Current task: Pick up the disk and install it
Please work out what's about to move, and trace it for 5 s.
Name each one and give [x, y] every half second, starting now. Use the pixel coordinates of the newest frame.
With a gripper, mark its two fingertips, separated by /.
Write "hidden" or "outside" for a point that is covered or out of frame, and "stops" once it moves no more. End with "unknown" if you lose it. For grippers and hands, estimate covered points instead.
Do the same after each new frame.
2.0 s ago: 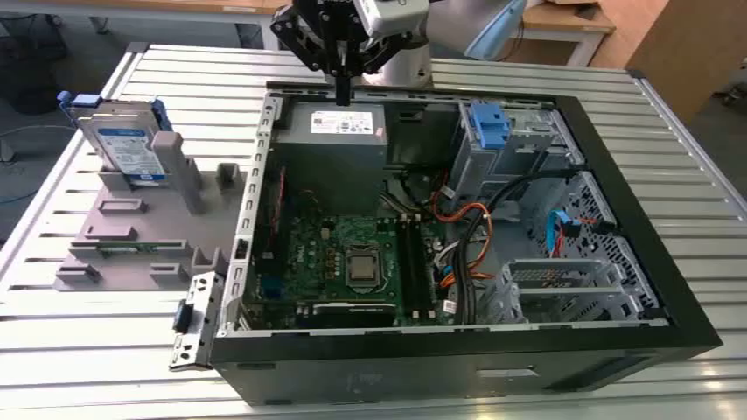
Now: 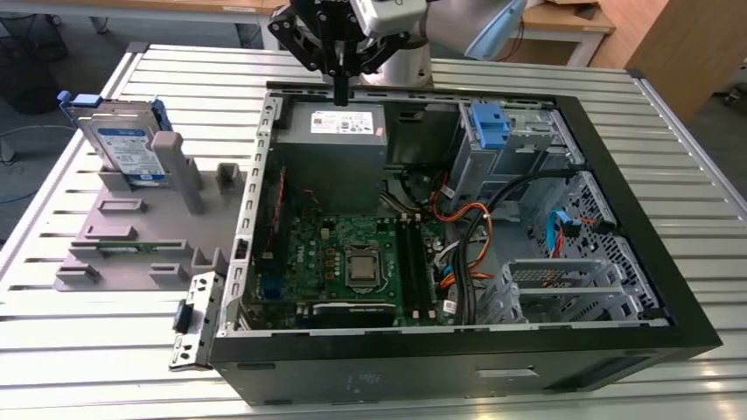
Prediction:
gripper: [342, 103]/[341, 103] [339, 103]/[338, 103] [334, 103]/[334, 103] [328, 103]/[328, 103] [319, 103]/[319, 103] [310, 102]/[309, 102] [299, 102]/[299, 102] [290, 102]/[289, 102] [286, 102]/[285, 102] stops

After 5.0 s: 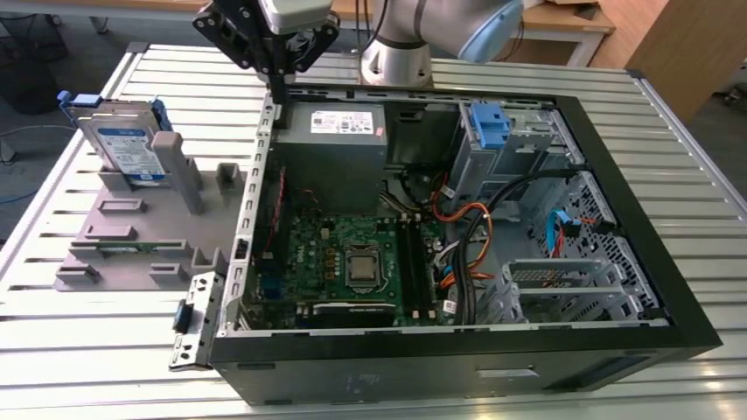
gripper: [283, 102]/[283, 102] [278, 102]/[278, 102] [272, 101]/[272, 101] [270, 101]/[270, 101] [269, 101]/[269, 101] [267, 101]/[267, 101] [265, 101]/[265, 101] [263, 101]/[263, 101] [259, 101]/[259, 101] [256, 101]/[255, 101] [252, 101]/[252, 101]

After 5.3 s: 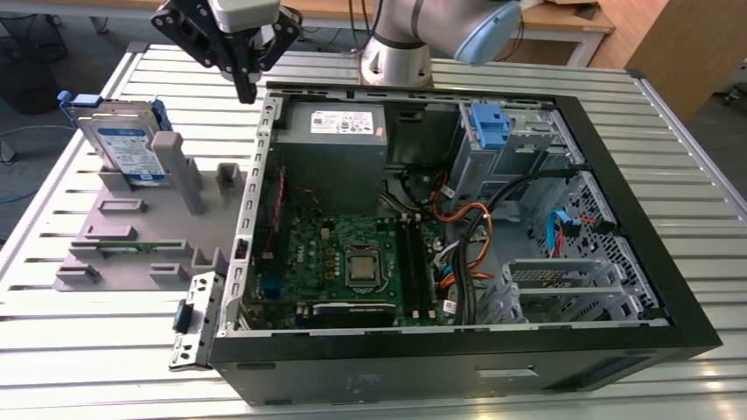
gripper: [250, 101]/[249, 101] [247, 101]/[246, 100] [245, 100]/[244, 100] [242, 100]/[241, 100] [238, 100]/[238, 100] [233, 100]/[232, 100] [228, 100]/[227, 100] [223, 100]/[223, 100] [219, 100]/[218, 100] [214, 99]/[214, 99] [207, 99]/[207, 99]

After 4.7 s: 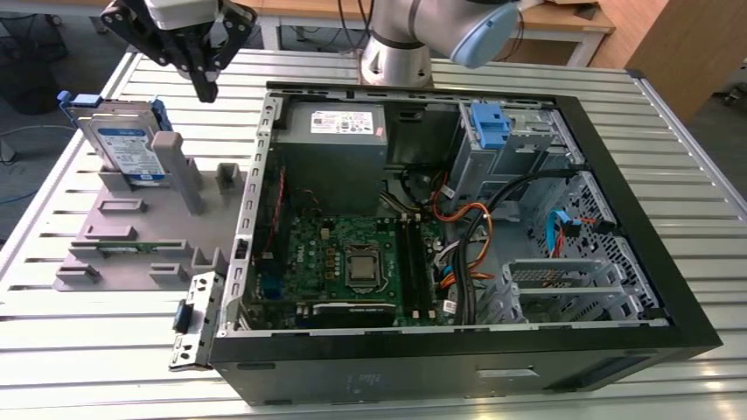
gripper: [211, 99]/[211, 99] [205, 99]/[204, 99] [198, 99]/[197, 99] [190, 99]/[190, 99] [183, 99]/[183, 98] [177, 98]/[176, 98] [170, 98]/[170, 98] [163, 98]/[162, 98] [156, 98]/[155, 98] [151, 98]/[151, 98] [149, 98]/[149, 98]

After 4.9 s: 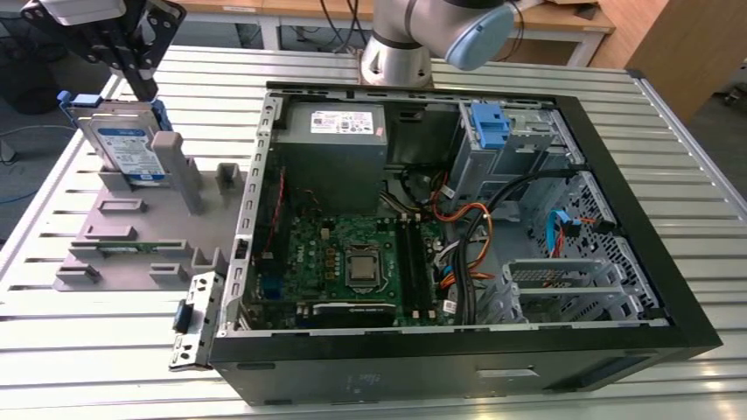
gripper: [150, 98]/[149, 98] [147, 98]/[146, 98] [146, 98]/[146, 97] [146, 98]/[145, 97] [146, 98]/[145, 97] [143, 98]/[142, 98] [137, 99]/[136, 99] [135, 99]/[135, 99] stops

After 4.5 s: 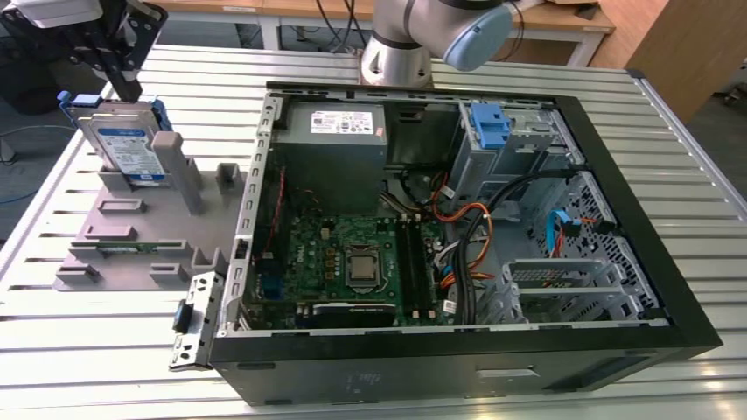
gripper: [134, 99]/[134, 99] [130, 98]/[130, 98] [125, 96]/[125, 96] [122, 92]/[122, 92] [121, 91]/[120, 91] stops

